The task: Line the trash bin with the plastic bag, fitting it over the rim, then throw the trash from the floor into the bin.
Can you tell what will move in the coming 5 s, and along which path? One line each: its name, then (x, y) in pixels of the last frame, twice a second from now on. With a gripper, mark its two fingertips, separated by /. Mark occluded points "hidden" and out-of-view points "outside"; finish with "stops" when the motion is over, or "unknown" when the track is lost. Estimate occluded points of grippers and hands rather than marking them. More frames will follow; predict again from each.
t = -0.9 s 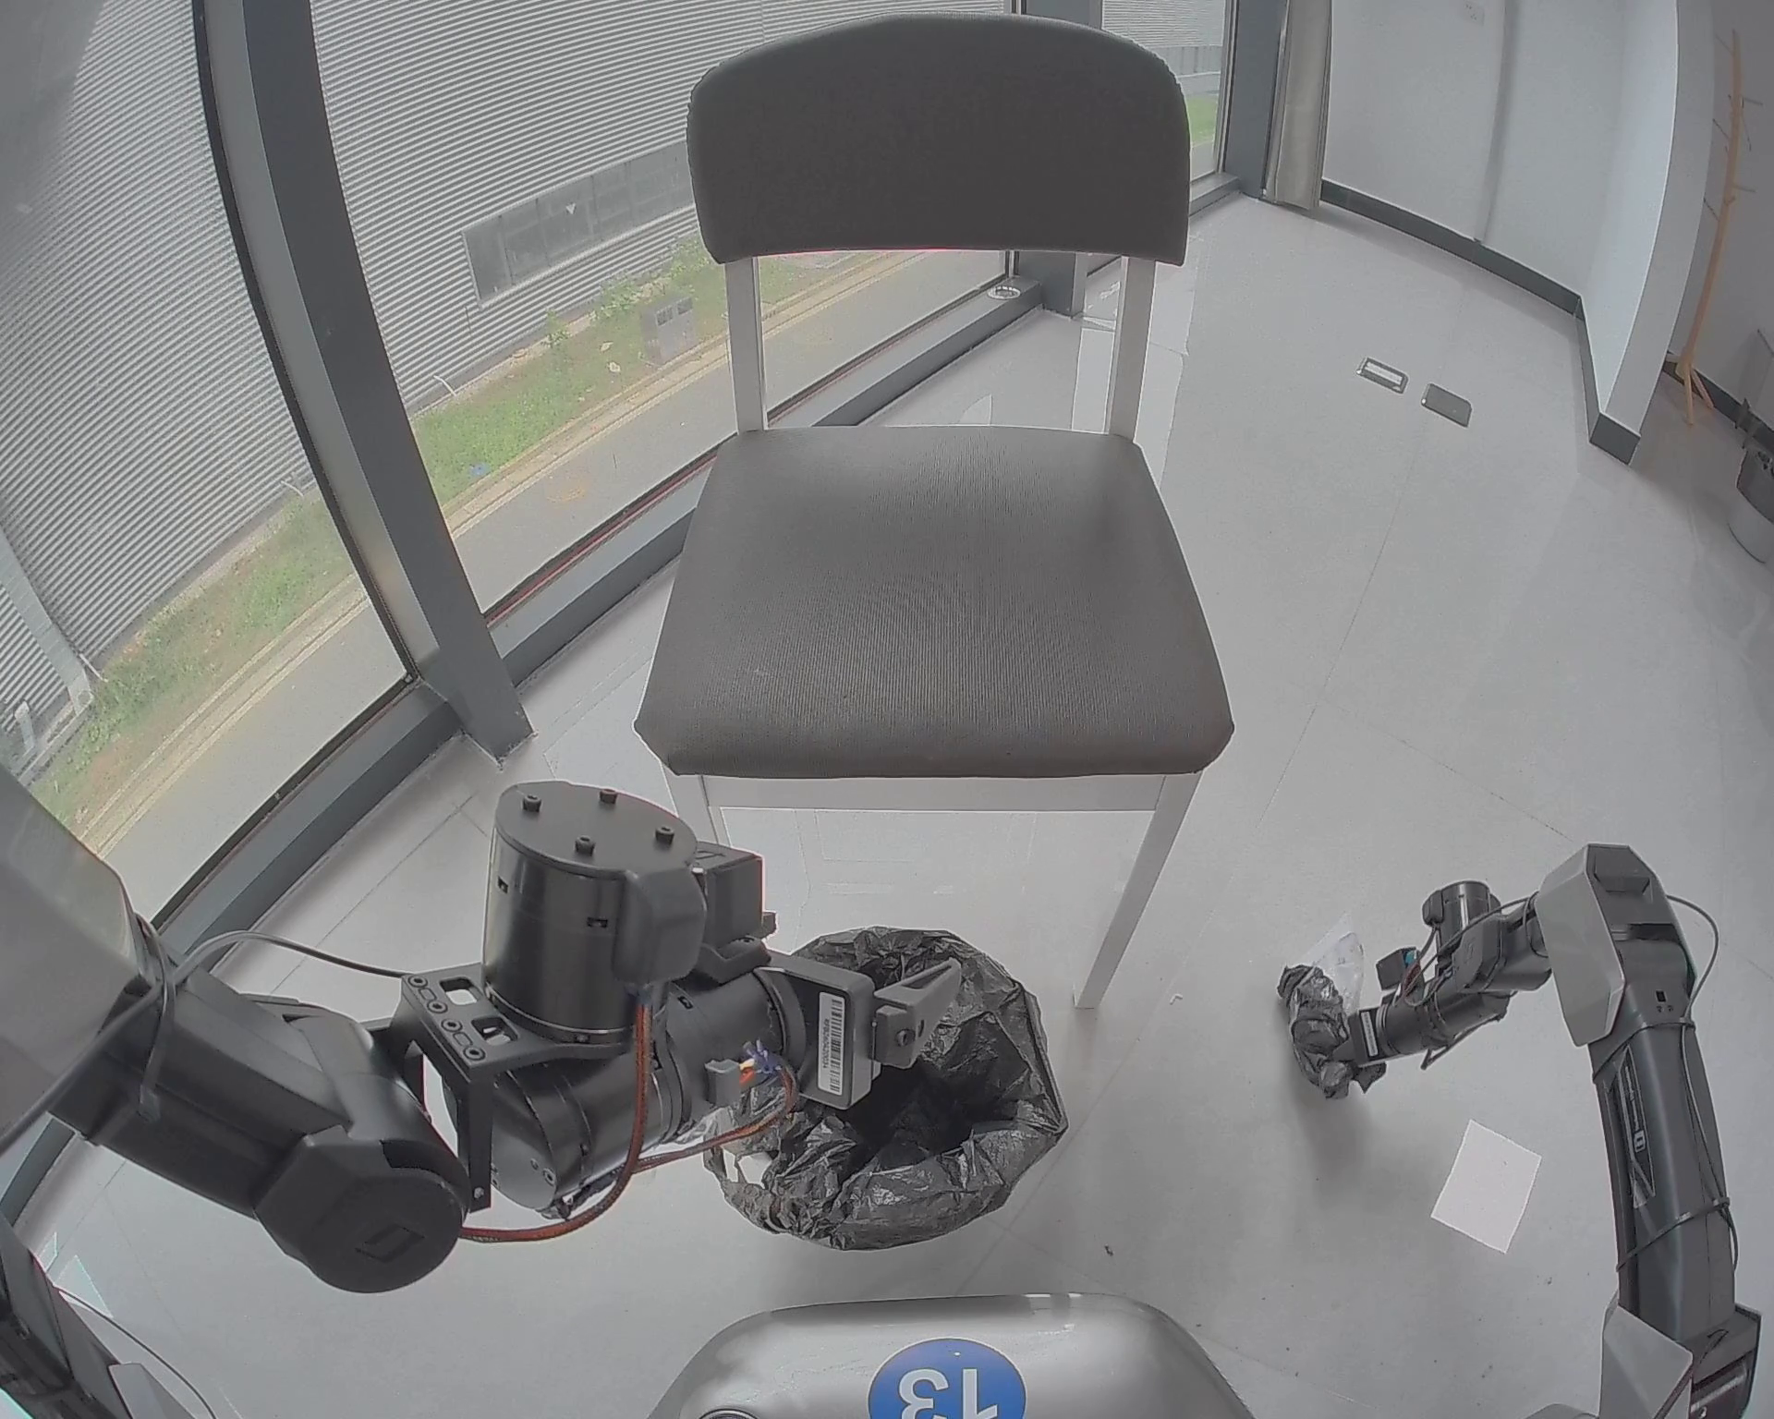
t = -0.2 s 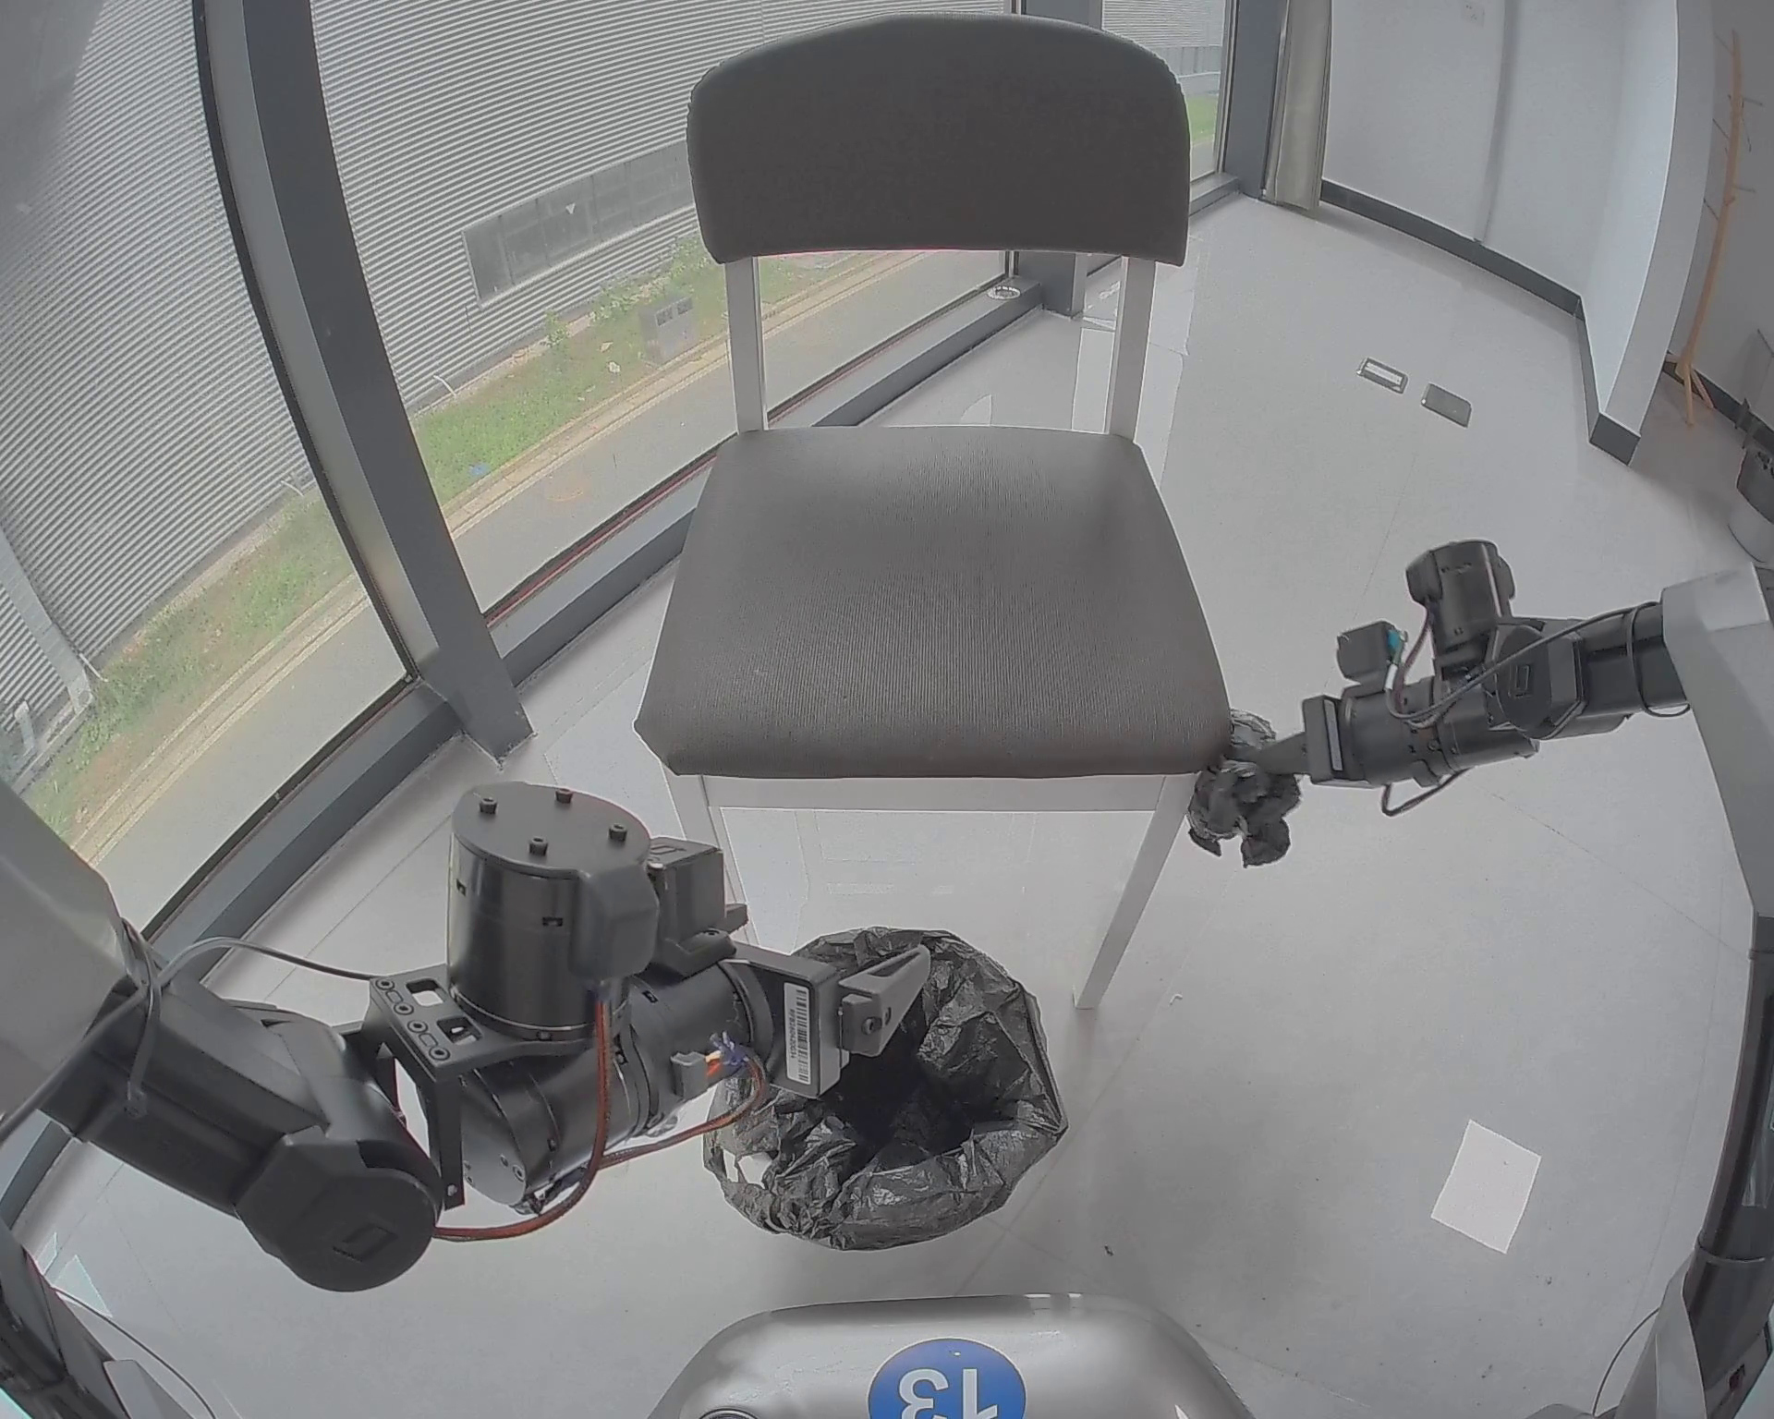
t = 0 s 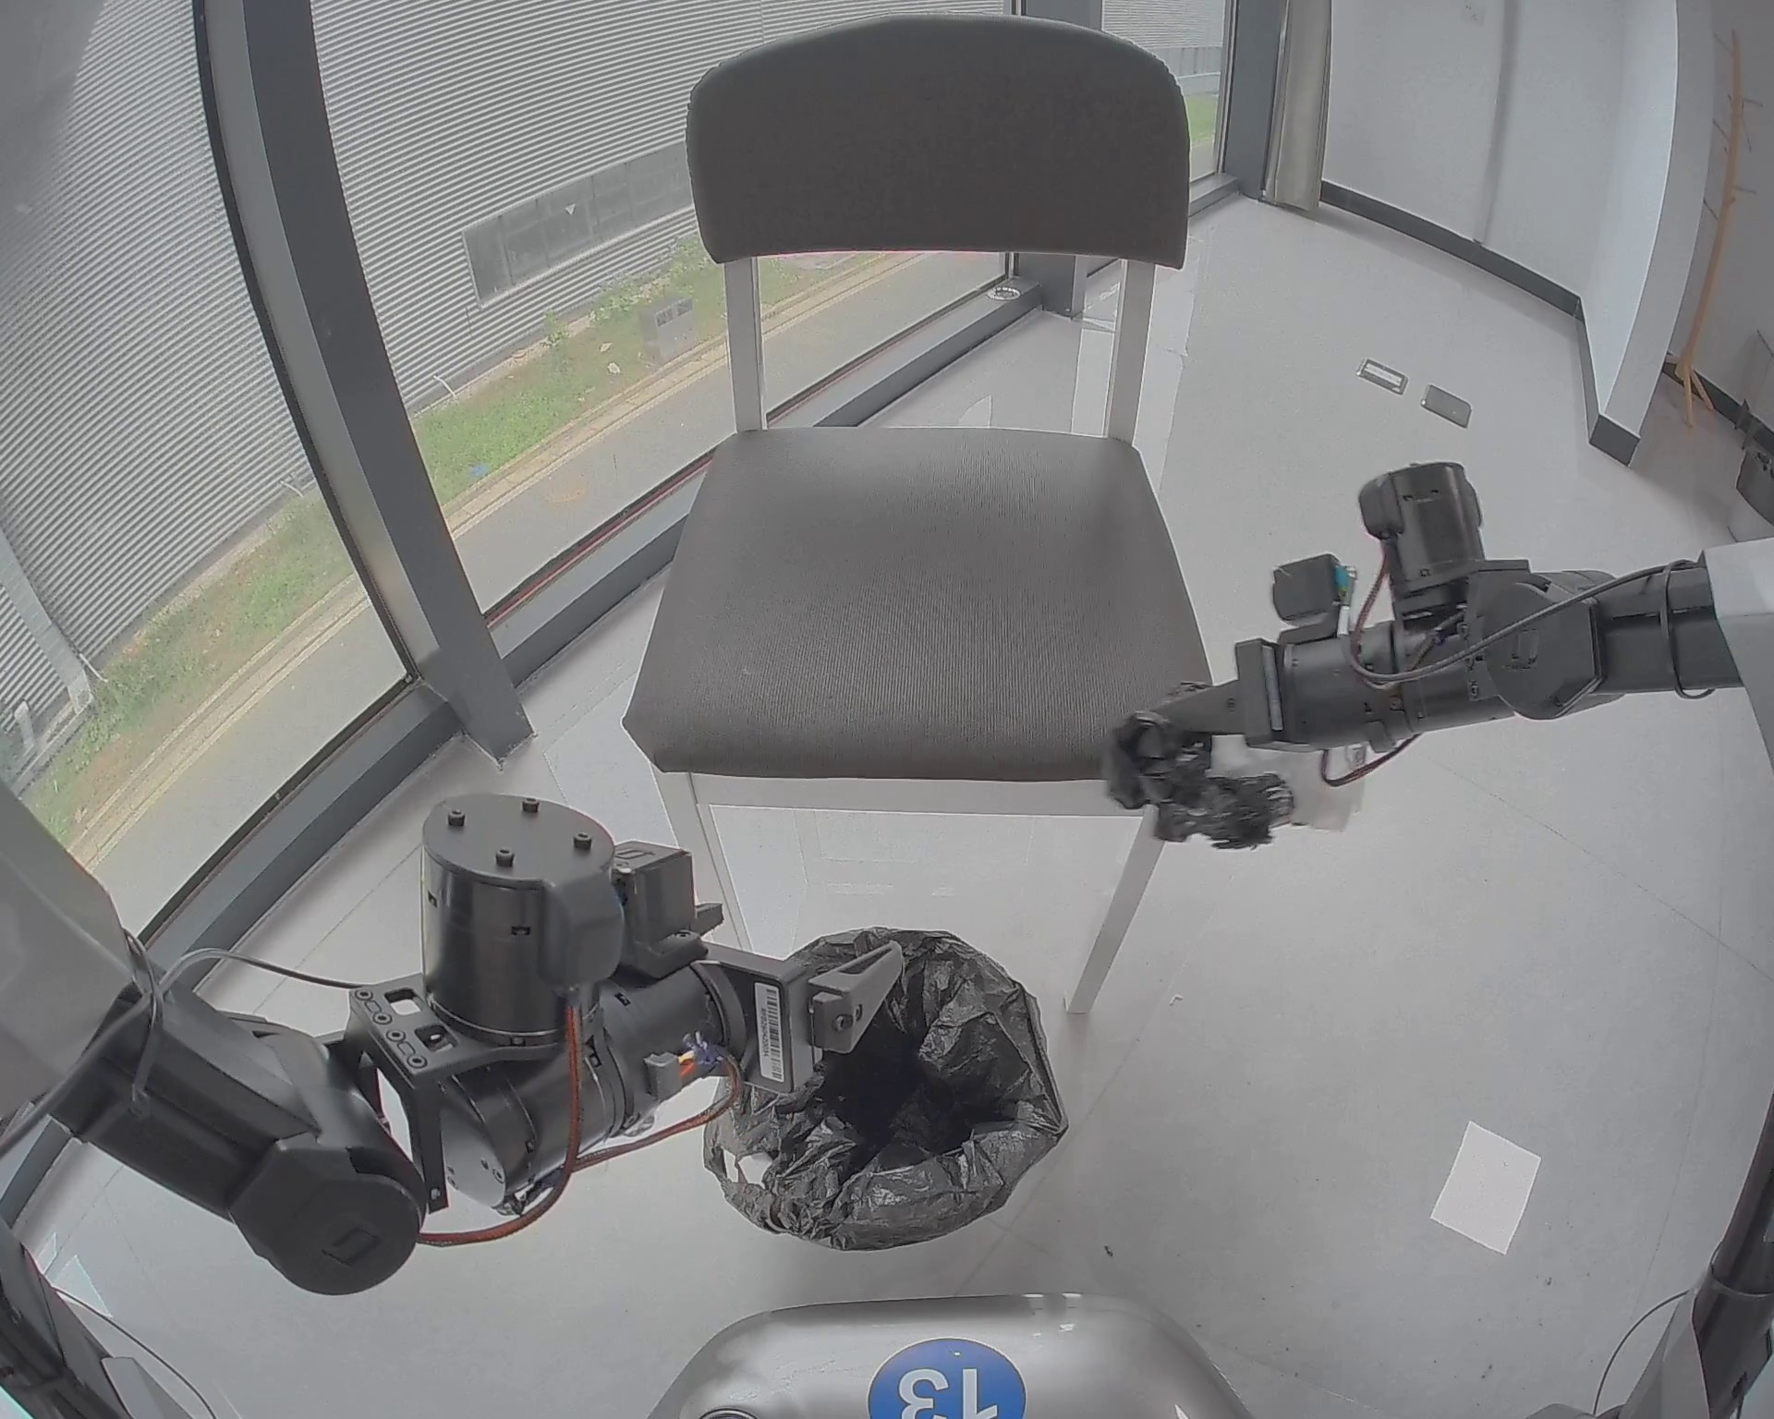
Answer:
crumpled black and translucent plastic trash: (1220, 776) (1056, 754) (956, 798) (890, 851) (848, 899) (813, 942) (780, 1004) (793, 1040) (820, 1029) (832, 1072) (840, 1097)
robot's left gripper: (727, 923)/(894, 964) (685, 934)/(844, 969) (575, 837)/(734, 863) (459, 775)/(616, 796) (352, 729)/(499, 732) (337, 721)/(482, 722) (344, 728)/(490, 731) (343, 730)/(489, 733) (344, 729)/(489, 735) (343, 730)/(489, 736) (275, 684)/(421, 691)
robot's right gripper: (1151, 723)/(1155, 724) (1037, 673)/(1041, 674) (927, 733)/(931, 733) (875, 793)/(879, 792) (830, 846)/(834, 845) (807, 888)/(811, 886) (751, 973)/(756, 971) (774, 1020)/(778, 1018) (788, 991)/(821, 973) (754, 1003)/(838, 957) (982, 715)/(1081, 655)

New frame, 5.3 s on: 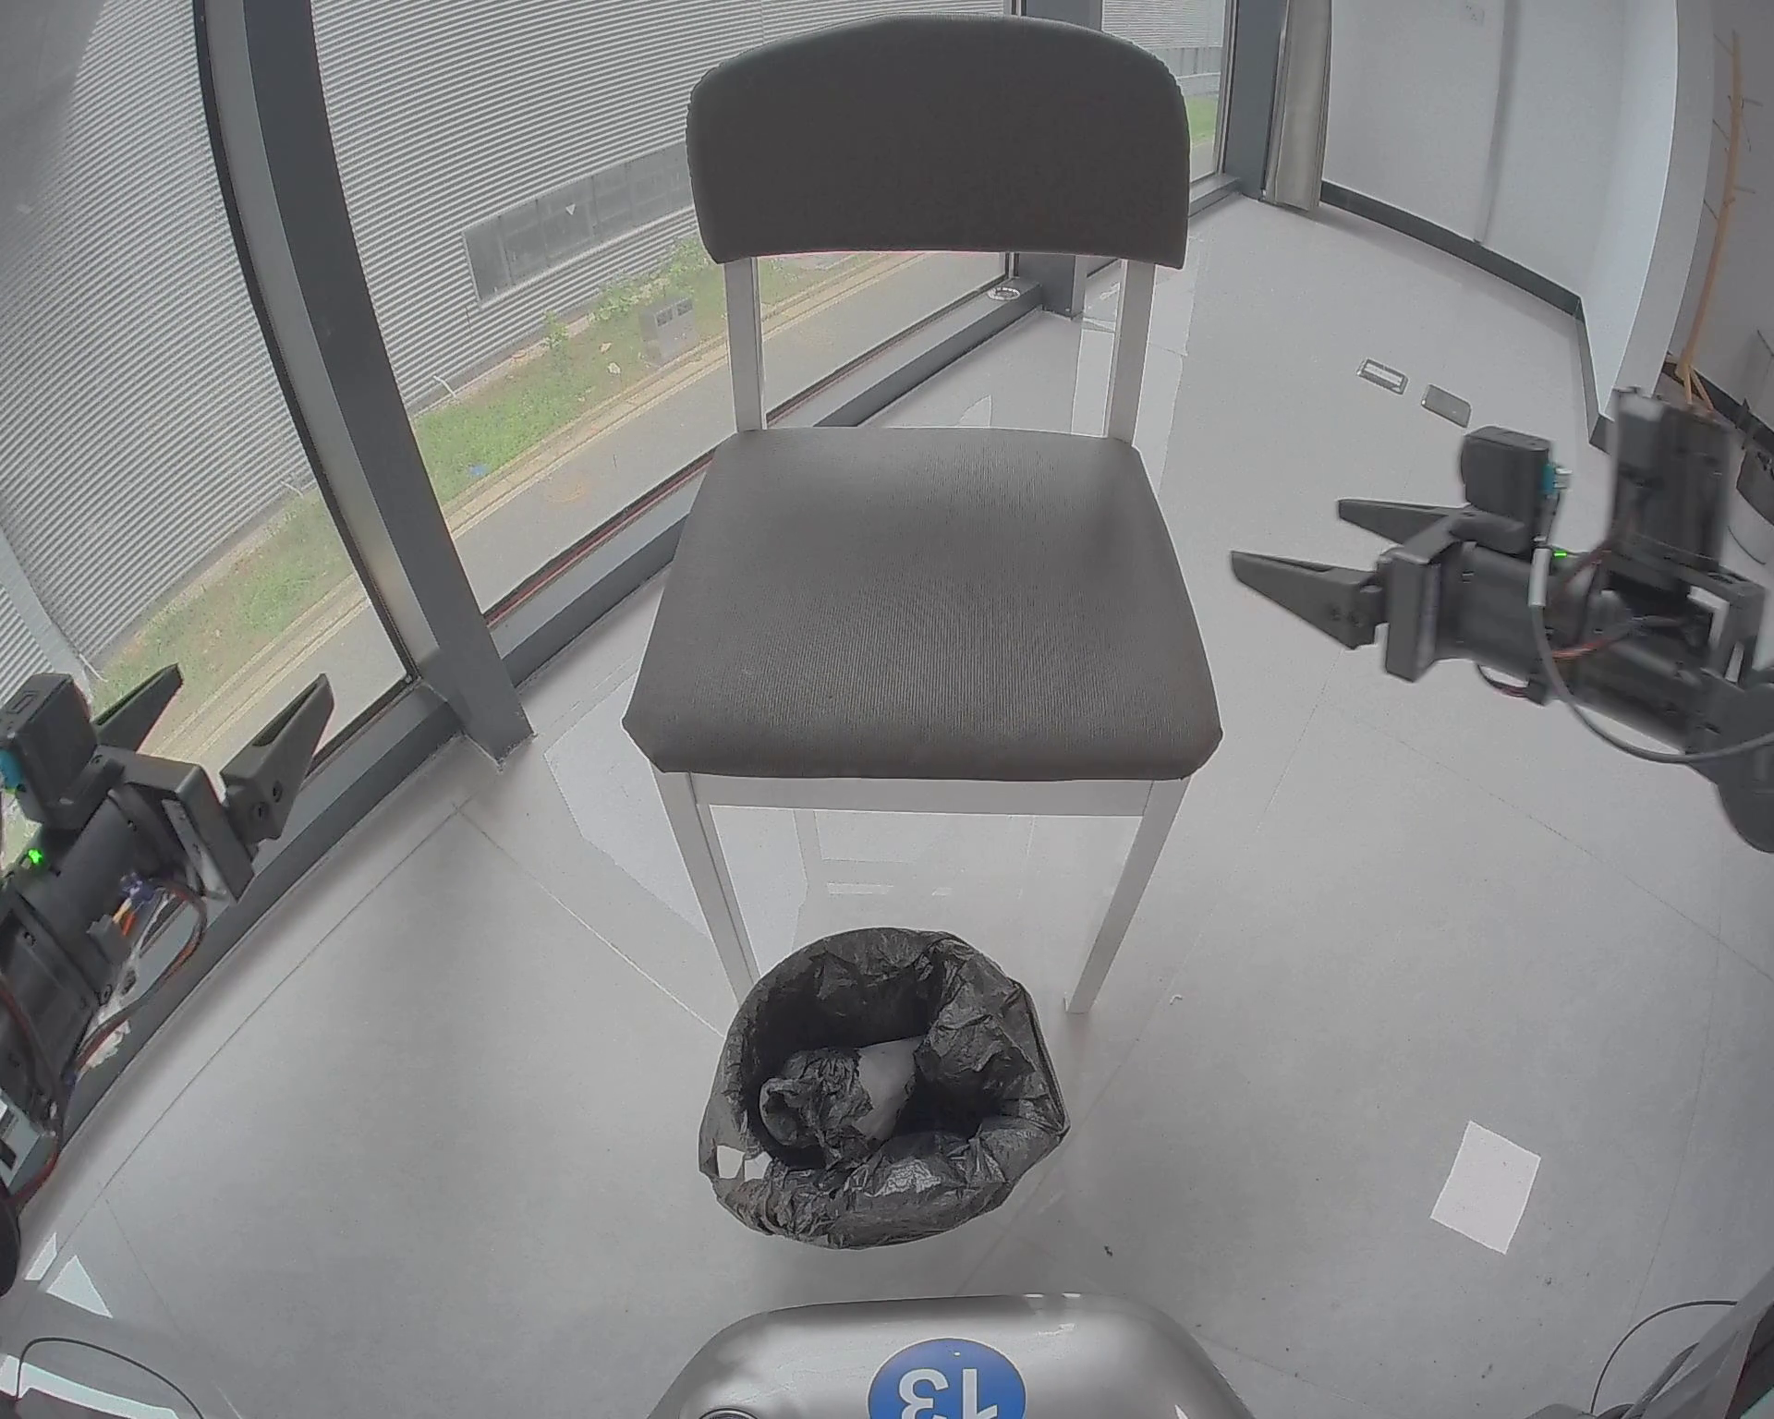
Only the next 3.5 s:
robot's left gripper: (189, 682)/(333, 699) (9, 813)/(131, 863) (37, 1100)/(167, 1171) (137, 1200)/(271, 1290) stops
robot's right gripper: (1243, 556)/(1347, 511) (1679, 681)/(1741, 612) (1750, 1100)/outside (1662, 1214)/(1753, 1115) (1641, 1235)/(1736, 1133) (1636, 1245)/(1733, 1133) (1645, 1236)/(1738, 1128) (1646, 1235)/(1738, 1128)

